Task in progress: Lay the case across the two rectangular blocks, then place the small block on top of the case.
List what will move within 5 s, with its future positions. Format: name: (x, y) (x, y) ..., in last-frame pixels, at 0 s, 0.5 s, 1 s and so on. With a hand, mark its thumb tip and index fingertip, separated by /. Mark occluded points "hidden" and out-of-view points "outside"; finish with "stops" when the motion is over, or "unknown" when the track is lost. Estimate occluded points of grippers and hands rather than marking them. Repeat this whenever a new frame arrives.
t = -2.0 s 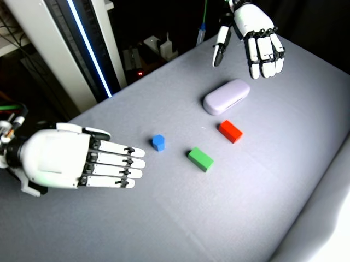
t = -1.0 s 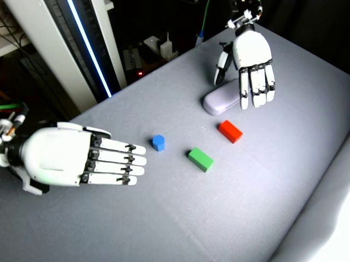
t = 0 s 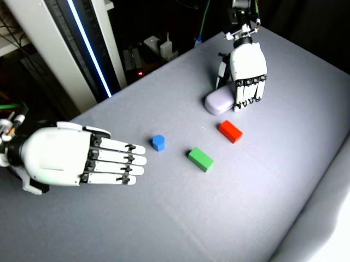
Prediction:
lavender glasses case: (227, 97) (228, 105) (228, 113) (220, 126) (215, 138) (216, 139) (216, 136) (215, 134) (218, 136) stops
right robot hand: (218, 93)/(237, 111) (217, 100)/(238, 121) (215, 107)/(239, 132) (208, 120)/(230, 148) (203, 131)/(224, 159) (203, 132)/(226, 159) (203, 130)/(225, 157) (202, 128)/(224, 154) (205, 130)/(227, 155) (205, 130)/(229, 160) (207, 120)/(237, 150)

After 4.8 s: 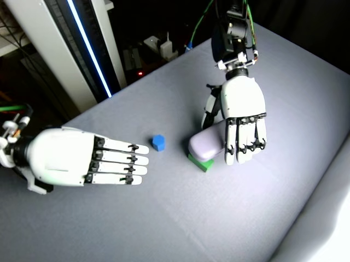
left robot hand: (110, 141)/(148, 150) (112, 140)/(149, 146) (125, 137)/(157, 137) (145, 134)/(170, 129) (150, 138)/(172, 135) (152, 140)/(169, 139) (152, 141)/(166, 140) (153, 142)/(164, 140) (162, 138)/(175, 135) (182, 130)/(196, 127) (200, 124)/(214, 121)
right robot hand: (204, 129)/(230, 164) (211, 108)/(248, 130) (218, 82)/(263, 86) (221, 62)/(271, 52) (221, 61)/(272, 51) (220, 62)/(271, 53) (220, 63)/(270, 54) (219, 63)/(269, 55) (219, 63)/(269, 57) stops

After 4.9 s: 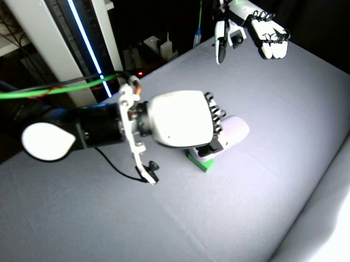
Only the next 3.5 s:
left robot hand: (199, 124)/(213, 121) (208, 126)/(222, 123) (214, 128)/(228, 126) (212, 135)/(225, 132) (211, 136)/(230, 130) (210, 137)/(235, 127) (210, 133)/(243, 115) (210, 119)/(256, 87)
right robot hand: (219, 63)/(269, 58) (217, 65)/(266, 60) (216, 66)/(264, 62) stops

